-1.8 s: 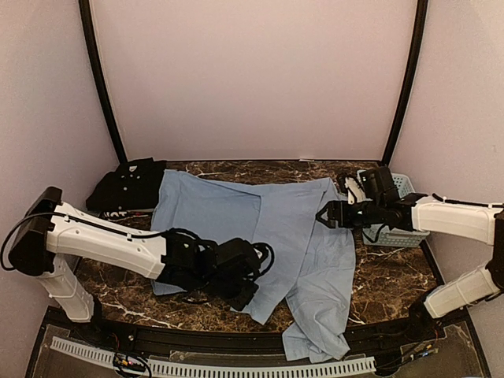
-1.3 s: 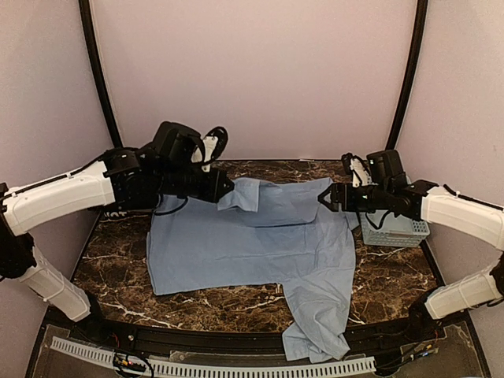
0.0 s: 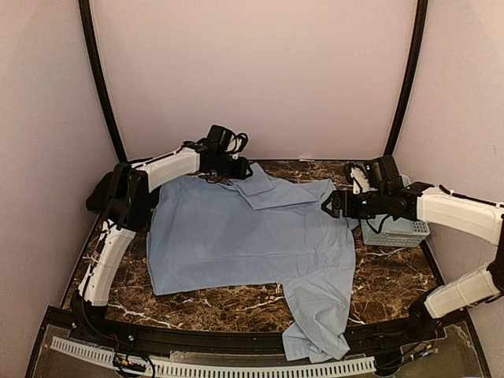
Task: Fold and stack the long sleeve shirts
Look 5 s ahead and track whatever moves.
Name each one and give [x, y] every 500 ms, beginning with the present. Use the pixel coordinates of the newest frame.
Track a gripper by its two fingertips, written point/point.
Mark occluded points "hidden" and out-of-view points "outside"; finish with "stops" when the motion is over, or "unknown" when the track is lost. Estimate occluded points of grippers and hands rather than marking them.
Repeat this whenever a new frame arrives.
light blue long sleeve shirt: [261, 246] [261, 246] [258, 243] [255, 238] [249, 232] [247, 232] [246, 232] [246, 232] [246, 232] [247, 229] [248, 226]
robot's left gripper: [243, 173]/[251, 174] [209, 144]/[233, 144] [196, 180]/[222, 180] [202, 203]/[225, 210] [199, 212]/[222, 219] [196, 211]/[220, 217] [195, 216]/[219, 221] [194, 216]/[218, 222] [193, 217]/[218, 222] [185, 218]/[210, 224] [184, 241]/[207, 251]
robot's right gripper: [322, 207]/[343, 209] [312, 271]/[333, 266] [312, 341]/[326, 329] [298, 274]/[298, 274] [300, 245]/[317, 237] [305, 266]/[328, 257] [294, 284]/[313, 280] [295, 284]/[314, 281] [280, 296]/[295, 293] [285, 232]/[285, 232] [321, 184]/[321, 184]

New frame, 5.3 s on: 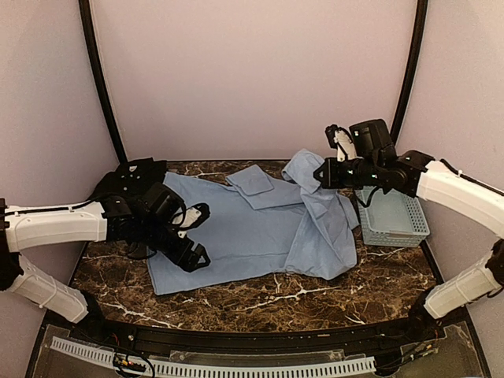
robot's left gripper: [189, 248]/[209, 263] [190, 257]/[206, 279] [198, 257]/[211, 281] [194, 262]/[200, 274] [191, 263]/[194, 267] [182, 237]/[187, 245] [165, 231]/[177, 245] [160, 229]/[174, 244] [159, 222]/[178, 239] [185, 188]/[209, 198] [234, 170]/[255, 169]
robot's right gripper: [315, 174]/[316, 174] [319, 159]/[320, 159] [318, 157]/[319, 157] [320, 155]/[320, 156] [324, 153]/[325, 153] [323, 146]/[323, 146] [315, 149]/[315, 149] [308, 142]/[308, 141] [295, 135]/[296, 134] [291, 147]/[291, 146] [273, 168]/[273, 168]

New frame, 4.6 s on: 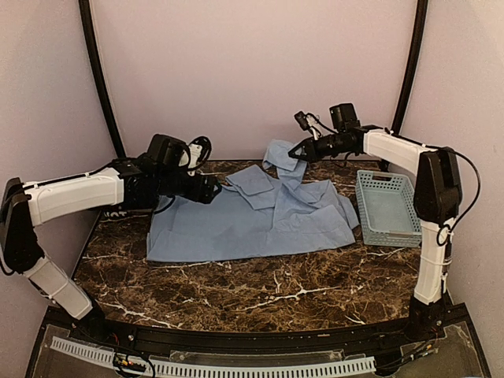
robot's left gripper: [197, 182]/[221, 189] [237, 171]/[257, 170] [252, 169]/[259, 169] [257, 141]/[258, 140] [263, 122]/[263, 122] [259, 144]/[259, 144] [254, 145]/[254, 145] [254, 157]/[254, 156] [246, 175]/[256, 167] [243, 166]/[260, 181] [257, 165]/[269, 190]
robot's right gripper: [289, 155]/[289, 154] [272, 168]/[273, 168] [271, 172]/[271, 172] [285, 173]/[296, 173] [305, 213]/[318, 212] [301, 203]/[317, 201] [280, 159]/[294, 165] [271, 164]/[275, 168] [279, 134]/[279, 134] [280, 160]/[280, 160] [276, 165]/[276, 166]

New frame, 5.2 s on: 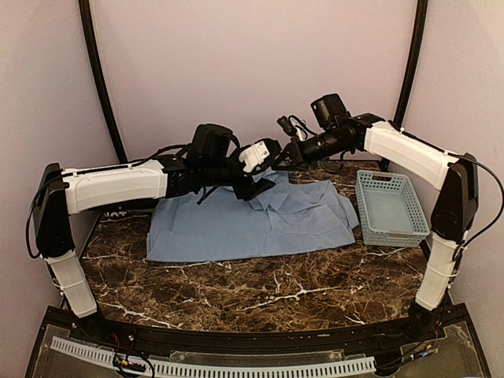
robot's left gripper: [264, 165]/[274, 186] [270, 180]/[270, 181] [257, 139]/[258, 140] [249, 162]/[249, 162] [220, 183]/[221, 183] [203, 195]/[203, 195] [185, 210]/[186, 209] [182, 223]/[183, 223] [175, 229]/[176, 229] [172, 234]/[173, 233] [172, 237]/[173, 236]
robot's right gripper: [272, 168]/[273, 168] [272, 176]/[273, 177] [303, 157]/[314, 160] [312, 173]/[325, 176] [316, 189]/[329, 191] [316, 231]/[325, 232] [318, 230]/[328, 231] [319, 231]/[330, 232] [324, 236]/[335, 237] [321, 221]/[330, 222] [318, 228]/[328, 229]

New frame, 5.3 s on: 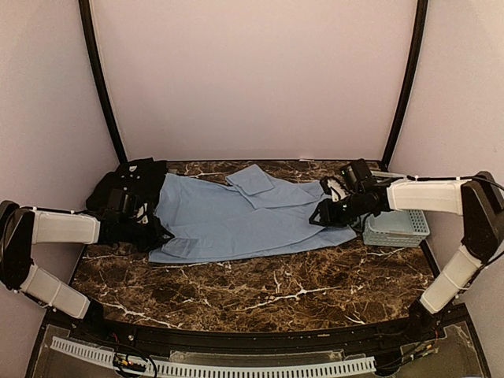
light blue long sleeve shirt: [246, 220] [246, 220] [246, 220] [246, 220] [247, 229] [249, 238] [249, 240] [249, 242] [249, 255] [249, 260] [249, 260]
robot's left gripper: [172, 239]/[174, 237] [164, 240]/[170, 237] [143, 219]/[159, 210] [179, 241]/[195, 236] [177, 248]/[192, 244] [160, 275]/[175, 269] [168, 244]/[185, 239] [177, 248]/[193, 246] [165, 266]/[181, 262] [197, 214]/[217, 214] [242, 206]/[258, 218]
robot's right gripper: [310, 221]/[320, 222] [316, 236]/[325, 236] [321, 224]/[332, 224] [321, 231]/[331, 231] [322, 250]/[332, 250] [337, 277]/[348, 277] [321, 245]/[336, 244] [321, 252]/[334, 250] [328, 267]/[343, 265] [315, 245]/[330, 241] [308, 241]/[322, 238]

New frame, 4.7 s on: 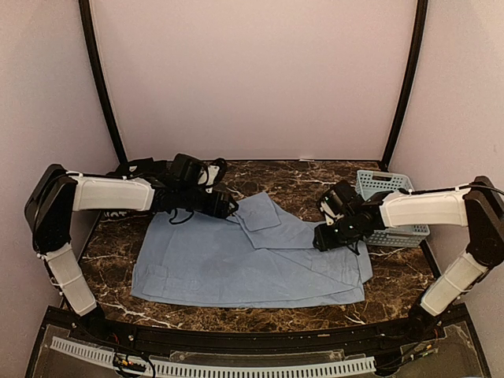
light blue long sleeve shirt: [249, 260] [249, 260] [249, 260] [249, 260] [249, 259] [250, 252] stops
robot's left gripper: [219, 203]/[238, 208] [252, 210]/[265, 226] [250, 219]/[258, 232] [253, 225]/[254, 226] [256, 206]/[257, 206] [248, 146]/[248, 147] [251, 139]/[252, 140] [267, 155]/[267, 155] [268, 137]/[268, 137] [251, 125]/[251, 125] [253, 165]/[254, 164]
robot's right gripper: [314, 244]/[328, 241] [306, 242]/[319, 240] [306, 246]/[319, 244] [307, 248]/[320, 245] [315, 240]/[328, 238] [332, 219]/[346, 218] [331, 196]/[347, 194] [310, 191]/[323, 180] [293, 205]/[299, 191] [294, 211]/[294, 211] [318, 231]/[318, 231]

